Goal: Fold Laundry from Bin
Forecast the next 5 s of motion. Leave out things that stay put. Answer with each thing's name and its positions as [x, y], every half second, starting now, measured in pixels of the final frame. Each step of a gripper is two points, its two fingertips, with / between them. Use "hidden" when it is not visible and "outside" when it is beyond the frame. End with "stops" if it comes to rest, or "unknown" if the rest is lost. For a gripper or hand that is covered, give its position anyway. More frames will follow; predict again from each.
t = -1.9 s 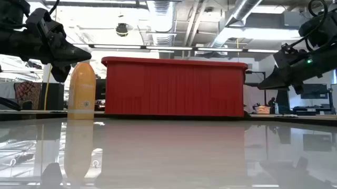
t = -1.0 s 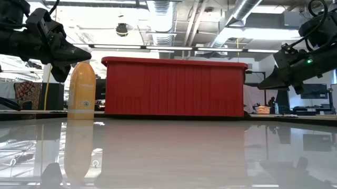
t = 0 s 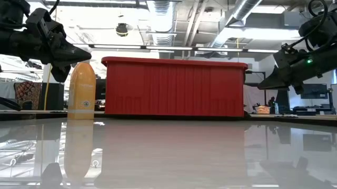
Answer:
robot's left gripper: [90, 56]/[90, 56] [90, 56]/[90, 56] [91, 60]/[91, 60] [103, 24]/[103, 24] [153, 24]/[153, 24] [170, 53]/[170, 53] [165, 70]/[171, 71] [163, 77]/[169, 77] [165, 89]/[166, 89] [173, 26]/[173, 26] outside
robot's right gripper: [258, 93]/[259, 94] [258, 93]/[259, 94] [258, 93]/[259, 94] [253, 83]/[254, 84] [243, 32]/[243, 35] [222, 16]/[221, 18] [205, 19]/[205, 21] [207, 28]/[208, 30] [207, 29]/[208, 31] [205, 18]/[205, 21] outside

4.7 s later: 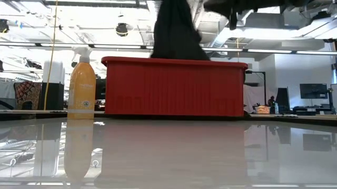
dark gray drawstring shorts: [179, 53] [182, 55] [184, 58] [187, 60] [164, 81] [114, 106] [116, 108] [116, 108] [109, 109] [100, 101] [92, 87]
robot's left gripper: outside outside outside outside outside outside [47, 55]/[19, 46] [143, 64]/[134, 62] [117, 103]/[105, 113] [118, 62]/[118, 62] [86, 23]/[86, 23]
robot's right gripper: [203, 4]/[204, 6] outside outside outside outside [226, 5]/[225, 8] [213, 12]/[213, 14] [229, 35]/[222, 45] [211, 44]/[202, 55] [162, 80]/[160, 83] [153, 124]/[154, 122]

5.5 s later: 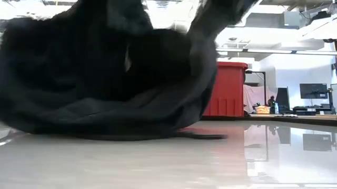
dark gray drawstring shorts: [108, 74] [200, 50] [190, 63] [176, 108] [176, 113] [176, 113] [176, 113] [176, 115] [176, 116] [177, 109] [176, 108]
robot's left gripper: outside outside [121, 12]/[121, 12] [78, 95]/[78, 95] [64, 106]/[63, 105] [59, 106]/[58, 105] [58, 106]/[57, 106] [58, 106]/[57, 106] [56, 106]/[54, 105] [54, 105]/[34, 99] [26, 81]/outside
robot's right gripper: [188, 34]/[188, 34] outside [258, 18]/[258, 18] [285, 67]/[280, 73] outside/[332, 52] outside outside outside/[332, 132] outside outside outside

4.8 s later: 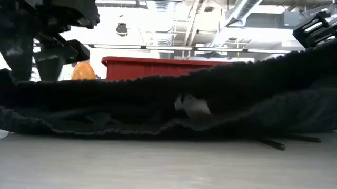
dark gray drawstring shorts: [179, 102] [174, 113] [174, 113] [174, 113] [175, 115] [179, 107] [200, 66] [205, 63] [184, 68] [192, 79] [195, 84]
robot's left gripper: [45, 88]/[22, 80] [18, 78]/outside outside [1, 66]/outside [10, 116]/outside [34, 86]/[33, 86] outside outside outside outside outside

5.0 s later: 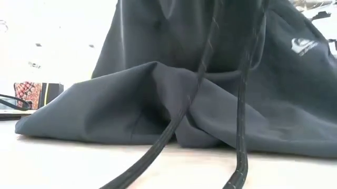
dark gray drawstring shorts: [195, 84] [196, 86] [196, 87] [196, 87] [196, 88] [196, 88] [196, 88] [191, 90] [181, 94] stops

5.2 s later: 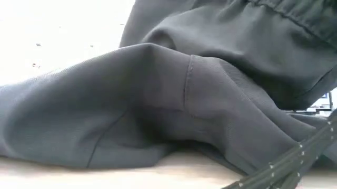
robot's left gripper: outside [187, 7]/[187, 6] [185, 29]/[187, 20] [187, 39]/[187, 20] [181, 19]/outside [162, 4]/[161, 2] [193, 9]/[193, 8] [201, 20]/[200, 9] [198, 40]/[201, 25] [200, 37]/[200, 19] [201, 16]/[200, 14]
robot's right gripper: outside [209, 0]/[202, 16] [201, 4]/[196, 19] [201, 6]/[195, 20] [203, 15]/[198, 29] [210, 30]/[206, 44] [205, 38]/[205, 39] [208, 40]/[208, 42] [205, 31]/[205, 33] [197, 23]/[197, 25] [198, 26]/[197, 31]

